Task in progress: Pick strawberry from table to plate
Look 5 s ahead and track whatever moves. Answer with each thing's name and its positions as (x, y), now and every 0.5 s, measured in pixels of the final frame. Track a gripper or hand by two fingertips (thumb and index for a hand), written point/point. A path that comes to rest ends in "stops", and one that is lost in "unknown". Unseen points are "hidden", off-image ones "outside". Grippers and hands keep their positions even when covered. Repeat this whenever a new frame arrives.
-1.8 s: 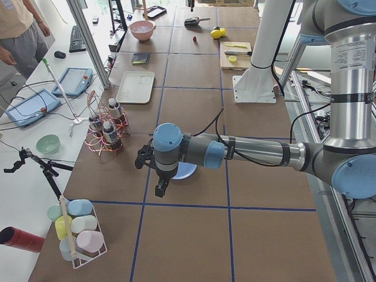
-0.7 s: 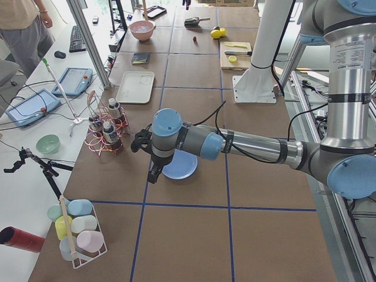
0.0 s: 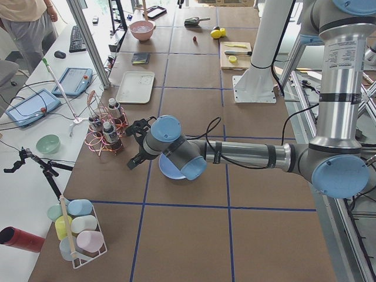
blue plate: (177, 164) (177, 163) (178, 162) (178, 159) (178, 153) (178, 146) (182, 122) (188, 87) (192, 85) stops
left gripper: (129, 168)/(134, 162) (144, 173)/(146, 166) (159, 178)/(158, 171) (172, 181)/(169, 173) (172, 172)/(169, 164) (172, 162)/(170, 155) (176, 135)/(174, 128) (182, 97)/(180, 91) (186, 95)/(183, 90) (181, 100)/(180, 94) (165, 111)/(166, 106)
hand on the right: (51, 18)/(55, 22) (52, 20)/(56, 23) (53, 21)/(57, 25) (53, 23)/(57, 27) (47, 27)/(51, 31) (41, 32)/(45, 35) stops

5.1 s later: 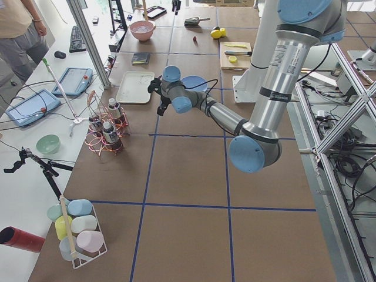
red strawberry: (194, 39) (194, 39) (194, 39) (194, 39) (194, 39) (193, 39) (191, 40) (189, 41) (188, 53) (187, 72) (190, 84)
left gripper: (159, 115)/(161, 110) (158, 151)/(160, 145) (157, 187)/(159, 180) (157, 207)/(159, 200) (157, 209)/(160, 202) (157, 209)/(160, 202) (157, 209)/(160, 201) (157, 209)/(160, 201) (157, 208)/(160, 200) stops
right gripper: (176, 15)/(176, 13) (179, 21)/(180, 18) (183, 26)/(183, 23) (187, 32)/(187, 29) (192, 39)/(193, 36) (192, 41)/(193, 39) (191, 42)/(191, 40) (189, 43)/(190, 41) (188, 55)/(188, 53) (187, 74)/(187, 71) (189, 85)/(190, 82)
hand on the left: outside outside outside outside outside outside outside (7, 61)/(8, 66) (13, 56)/(13, 61) (21, 49)/(21, 54) (22, 47)/(22, 53)

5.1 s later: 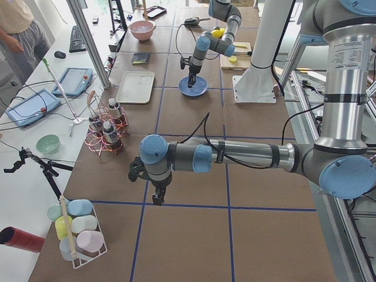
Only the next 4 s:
right gripper: (190, 88)/(191, 85) (187, 85)/(188, 82) (181, 76)/(182, 72) (173, 47)/(173, 44) (173, 19)/(174, 16) (186, 7)/(186, 5) (187, 6)/(188, 4) stops
hand on the left: (22, 47)/(22, 52) (23, 46)/(23, 52) (22, 46)/(23, 51) (21, 46)/(22, 52) (22, 46)/(22, 51) outside outside outside (4, 60)/(4, 65)

